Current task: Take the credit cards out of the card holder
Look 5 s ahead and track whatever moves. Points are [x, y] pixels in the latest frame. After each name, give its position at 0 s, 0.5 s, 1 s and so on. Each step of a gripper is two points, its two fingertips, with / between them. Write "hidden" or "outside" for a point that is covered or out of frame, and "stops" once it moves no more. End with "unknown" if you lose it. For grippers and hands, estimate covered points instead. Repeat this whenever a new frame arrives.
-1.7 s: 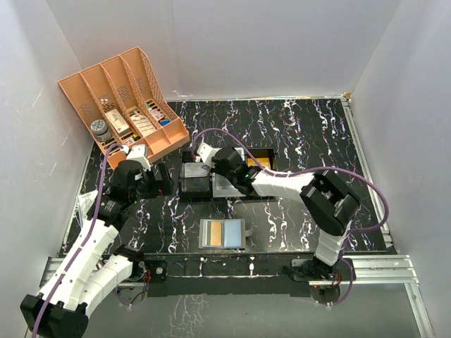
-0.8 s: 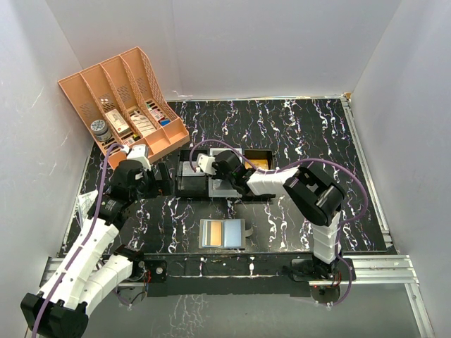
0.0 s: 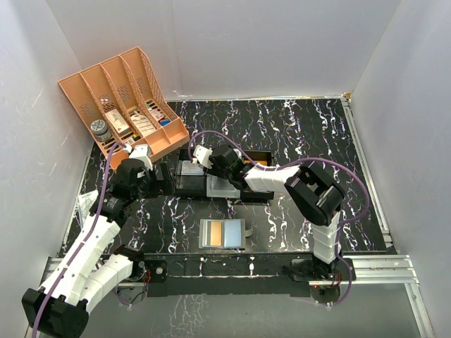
robot's right gripper: [219, 167]/[223, 158] [220, 170]/[225, 160] [218, 172]/[224, 159] [211, 157]/[224, 145] [227, 162]/[246, 160] [236, 172]/[254, 169] [241, 169]/[258, 167] [232, 170]/[249, 171] [230, 172]/[251, 177] [223, 180]/[238, 186] [220, 207]/[231, 210]

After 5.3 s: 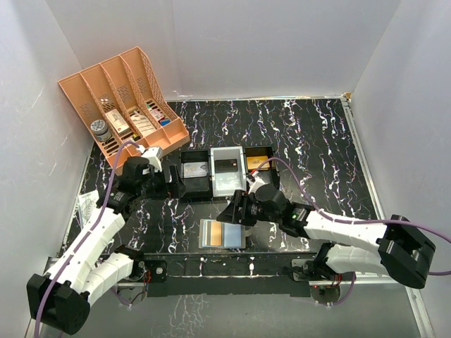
robot's left gripper: [165, 189]/[187, 188] [190, 209]/[201, 208] [205, 219]/[209, 219] [206, 231]/[211, 232] [205, 236]/[209, 236] [206, 237]/[209, 237] [206, 237]/[209, 237] [203, 237]/[206, 237] [213, 226]/[220, 227] [206, 233]/[211, 233] [208, 234]/[212, 234]
robot's right gripper: [218, 218]/[228, 219] [218, 229]/[227, 231] [219, 229]/[226, 231] [220, 230]/[225, 232] [220, 232]/[223, 233] [221, 233]/[222, 233] [224, 233]/[225, 233] [226, 231]/[227, 231] stops

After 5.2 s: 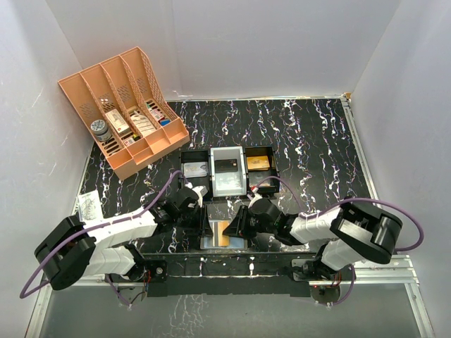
gold credit card: [221, 233] [224, 232] [226, 231] [229, 230] [232, 230] [236, 229] [235, 228] [245, 201] [255, 173] [262, 152] hidden
robot's left gripper: [208, 234]/[212, 234] [198, 234]/[202, 234] [218, 222]/[227, 223] [220, 229]/[227, 229] [221, 230]/[227, 230] [221, 230]/[226, 230] [221, 230]/[226, 230] [207, 228]/[220, 230] [183, 192]/[209, 195] [159, 191]/[184, 191] [157, 190]/[183, 190]
robot's right gripper: [223, 232]/[226, 233] [231, 229]/[232, 229] [232, 230]/[233, 231] [231, 230]/[233, 230] [231, 230]/[232, 231] [233, 229]/[237, 230] [235, 228]/[236, 228] [245, 214]/[246, 215] [261, 164]/[262, 163] [263, 157]/[265, 156] [262, 161]/[262, 160]

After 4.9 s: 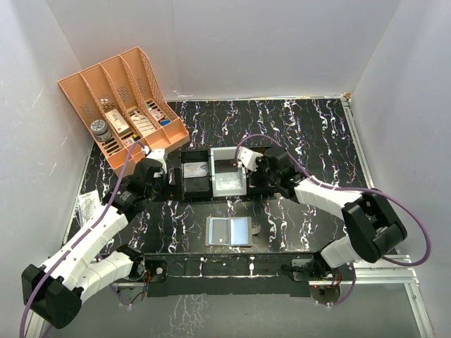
robot's left gripper: [157, 190]/[183, 190] [156, 190]/[182, 190] [156, 190]/[182, 190] [156, 190]/[182, 190] [156, 190]/[182, 191] [156, 191]/[182, 191] [156, 191]/[182, 191] [156, 191]/[182, 192] [156, 191]/[182, 191] [152, 188]/[178, 187] [147, 189]/[174, 187]
robot's right gripper: [263, 162]/[263, 160] [260, 163]/[260, 161] [258, 164]/[259, 159] [257, 166]/[261, 153] [253, 148]/[262, 143] [253, 167]/[260, 167] [253, 171]/[259, 171] [252, 169]/[261, 169] [256, 151]/[274, 153] [257, 169]/[275, 175] [211, 224]/[229, 223]

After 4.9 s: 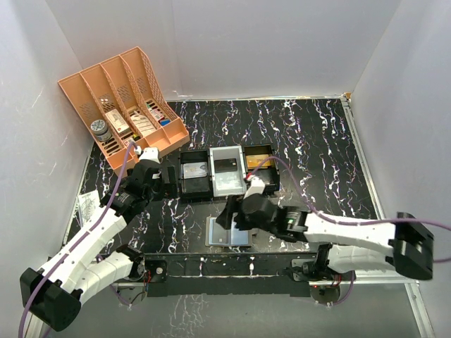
robot's left gripper: [147, 189]/[174, 187] [147, 189]/[174, 187] [147, 189]/[174, 187] [148, 189]/[175, 188] [165, 193]/[189, 192] [190, 216]/[203, 213] [175, 213]/[193, 207] [172, 213]/[190, 207] [173, 213]/[192, 207] [186, 215]/[202, 211] [199, 226]/[208, 224]
robot's right gripper: [217, 219]/[234, 219] [212, 227]/[230, 226] [214, 225]/[231, 223] [213, 224]/[224, 223] [221, 223]/[222, 223] [220, 223]/[222, 223] [204, 220]/[221, 218] [207, 225]/[225, 222] [209, 224]/[224, 221] stops

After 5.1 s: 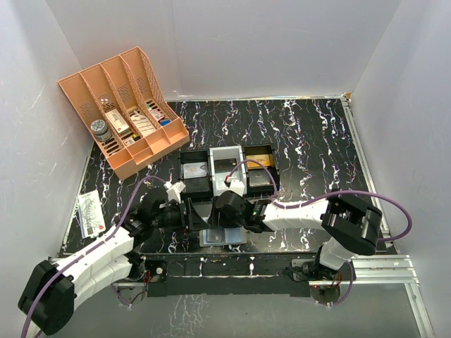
robot's left gripper: [201, 228]/[208, 226] [207, 233]/[212, 232] [211, 235]/[215, 234] [210, 236]/[214, 235] [212, 232]/[217, 232] [214, 229]/[220, 228] [227, 234]/[235, 233] [217, 226]/[229, 226] [206, 228]/[220, 226] [201, 221]/[217, 218] [197, 222]/[214, 217]
robot's right gripper: [210, 221]/[222, 221] [209, 221]/[222, 222] [209, 221]/[222, 222] [206, 221]/[226, 221] [210, 207]/[233, 210] [222, 207]/[243, 212] [230, 207]/[251, 214] [238, 208]/[252, 214] [232, 214]/[243, 217] [227, 218]/[235, 220] [218, 225]/[227, 227]

